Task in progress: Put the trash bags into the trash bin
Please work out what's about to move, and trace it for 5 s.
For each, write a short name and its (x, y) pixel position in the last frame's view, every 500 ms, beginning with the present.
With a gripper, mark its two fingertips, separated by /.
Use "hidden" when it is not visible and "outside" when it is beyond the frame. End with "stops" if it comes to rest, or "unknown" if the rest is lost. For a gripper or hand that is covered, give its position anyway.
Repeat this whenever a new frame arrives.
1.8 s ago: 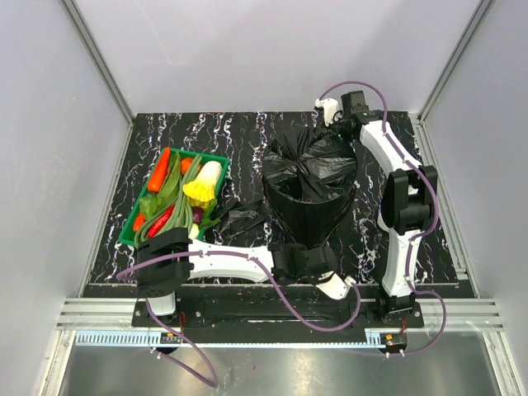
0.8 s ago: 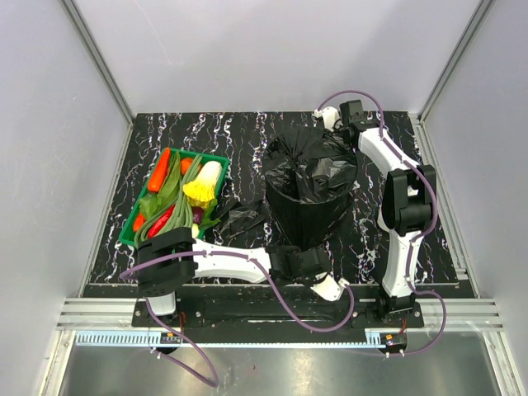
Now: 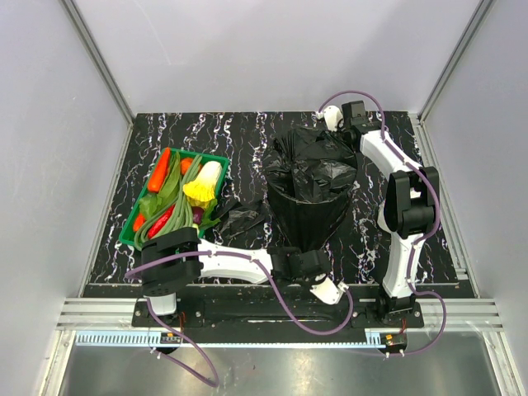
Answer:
robot's left gripper: (306, 264)/(306, 264) (303, 269)/(303, 269) (302, 272)/(302, 272) (305, 270)/(301, 277) (313, 250)/(301, 277) (320, 226)/(311, 258) (296, 147)/(300, 185) (309, 141)/(313, 167) (302, 164)/(303, 172) (307, 169)/(307, 178) (311, 172)/(311, 183)
robot's right gripper: (341, 153)/(341, 153) (344, 148)/(344, 148) (349, 146)/(349, 146) (351, 145)/(351, 145) (346, 156)/(356, 148) (354, 141)/(370, 131) (364, 121)/(383, 112) (364, 119)/(382, 111) (365, 127)/(381, 119) (363, 132)/(379, 125) (362, 136)/(378, 129)

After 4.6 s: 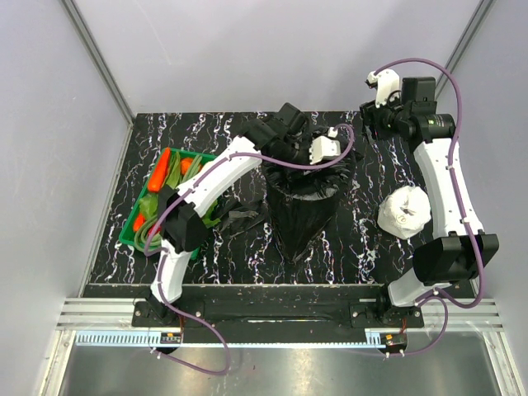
robot's left gripper: (307, 170)/(308, 180) (313, 174)/(313, 186) (316, 186)/(315, 197) (310, 193)/(309, 205) (309, 189)/(307, 211) (309, 174)/(309, 200) (310, 175)/(309, 202) (310, 171)/(309, 199) (309, 172)/(307, 201) (307, 176)/(306, 204) (313, 168)/(310, 197)
robot's right gripper: (363, 132)/(379, 125) (362, 138)/(378, 131) (362, 142)/(378, 135) (361, 146)/(377, 139) (361, 148)/(377, 140) (365, 131)/(382, 122) (350, 115)/(366, 104) (320, 122)/(332, 110) (313, 124)/(317, 121) (315, 114)/(315, 113) (315, 116)/(315, 116)

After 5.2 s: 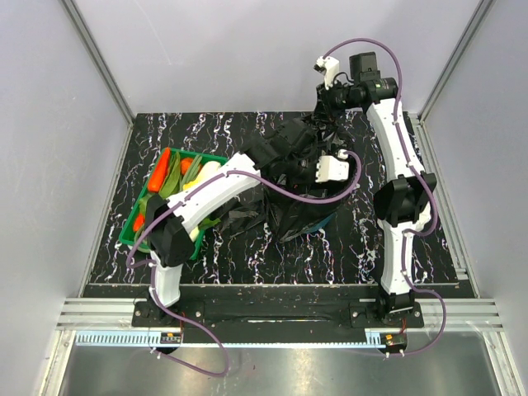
robot's left gripper: (316, 164)/(314, 194) (314, 147)/(314, 179) (296, 115)/(304, 150) (262, 111)/(277, 139) (234, 100)/(255, 118) (242, 112)/(261, 127) (244, 117)/(262, 131) (244, 120)/(262, 135) (244, 122)/(263, 136) (250, 125)/(267, 141) (248, 119)/(267, 135)
robot's right gripper: (313, 118)/(313, 118) (312, 118)/(313, 118) (309, 121)/(320, 112) (315, 108)/(332, 94) (297, 136)/(302, 129) (294, 160)/(296, 157) (289, 176)/(290, 175) (289, 181)/(290, 179) (294, 186)/(295, 184) (295, 190)/(298, 183) (294, 170)/(301, 156)

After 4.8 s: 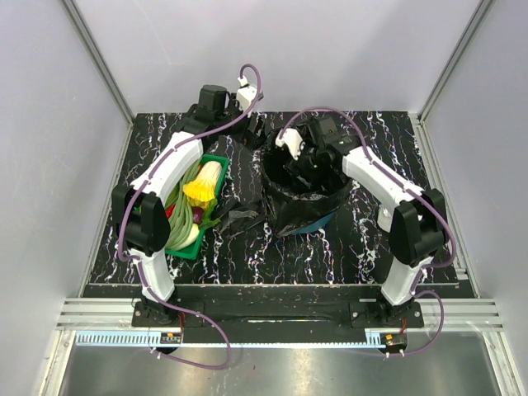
robot's left gripper: (250, 125)/(267, 141) (244, 104)/(264, 121) (264, 108)/(276, 128) (285, 119)/(295, 138) (288, 122)/(295, 133) (292, 127)/(292, 128) stops
robot's right gripper: (295, 183)/(301, 171) (296, 158)/(305, 143) (303, 156)/(314, 142) (309, 157)/(321, 143) (311, 163)/(322, 150) (312, 164)/(323, 151) (308, 171)/(316, 160) (314, 180)/(316, 175) (318, 194)/(319, 189) (323, 207)/(323, 203) (326, 210)/(326, 207)

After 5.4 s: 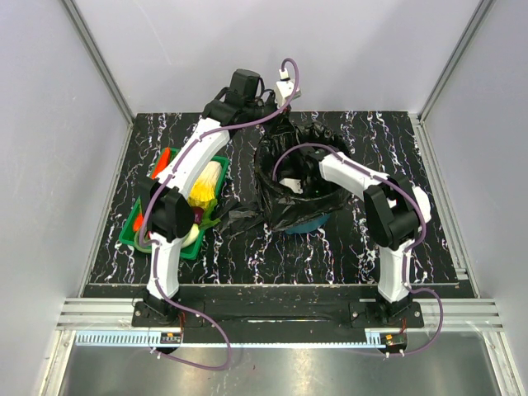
robot's left gripper: (294, 128)/(295, 129) (294, 128)/(295, 129) (294, 128)/(295, 129) (294, 128)/(295, 129) (295, 128)/(295, 129) (295, 128)/(295, 129) (295, 128)/(296, 129) (290, 120)/(299, 133) (278, 101)/(292, 116) (278, 116)/(288, 128) (280, 121)/(285, 127)
robot's right gripper: (325, 205)/(324, 200) (323, 203)/(322, 196) (323, 202)/(322, 195) (321, 202)/(320, 195) (321, 197)/(320, 187) (320, 182)/(321, 170) (322, 169)/(327, 155) (337, 142)/(349, 129) stops

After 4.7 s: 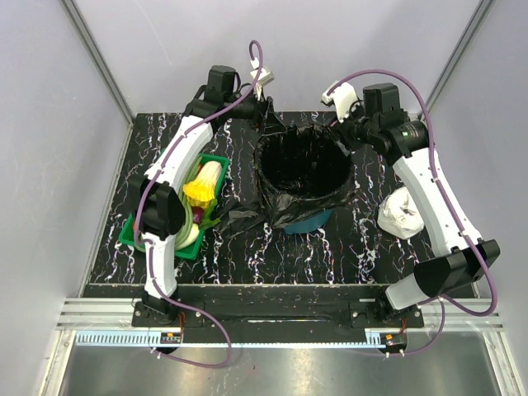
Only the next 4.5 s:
robot's left gripper: (279, 119)/(286, 129) (282, 124)/(283, 125) (285, 120)/(285, 120) (279, 113)/(279, 113) (273, 125)/(277, 130) (266, 125)/(279, 141) (248, 103)/(265, 119) (197, 97)/(223, 108) (169, 110)/(198, 116) (167, 108)/(196, 112)
robot's right gripper: (337, 140)/(349, 128) (336, 143)/(349, 130) (336, 144)/(348, 132) (336, 145)/(348, 133) (335, 147)/(347, 135) (335, 145)/(348, 133) (338, 134)/(356, 121) (370, 111)/(401, 105) (379, 107)/(411, 106) (379, 107)/(411, 105)

